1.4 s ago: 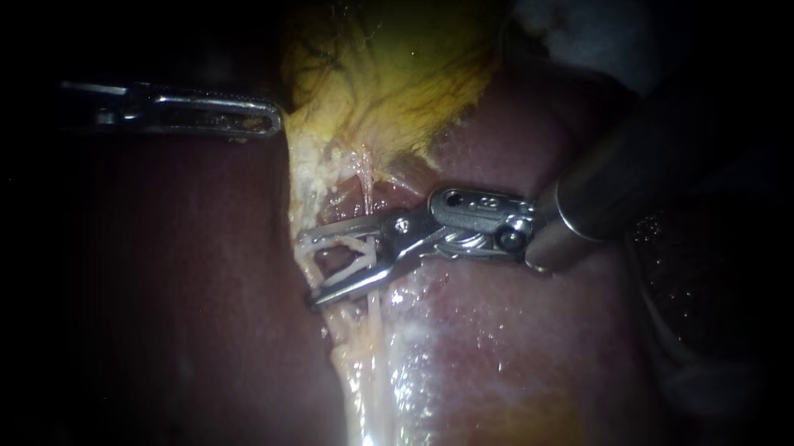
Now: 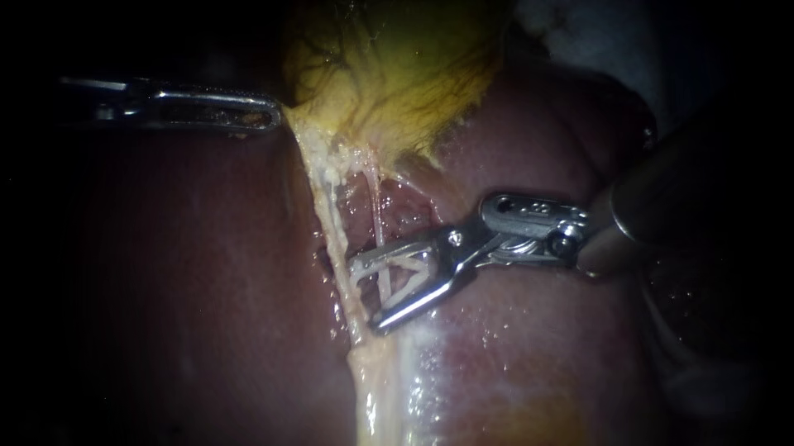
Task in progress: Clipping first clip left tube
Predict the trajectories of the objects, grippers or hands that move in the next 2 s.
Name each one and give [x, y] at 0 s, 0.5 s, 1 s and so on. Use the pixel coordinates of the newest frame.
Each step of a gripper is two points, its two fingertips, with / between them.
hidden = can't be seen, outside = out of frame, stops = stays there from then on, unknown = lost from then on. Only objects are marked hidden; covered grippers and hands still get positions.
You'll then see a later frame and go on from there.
white surgical clip: [391, 280] [378, 292] [366, 305] [358, 313] [353, 319]
right gripper: [351, 263]/[371, 328] [339, 278]/[359, 340] [326, 293]/[346, 352] [318, 307]/[333, 353] [312, 321]/[319, 347]

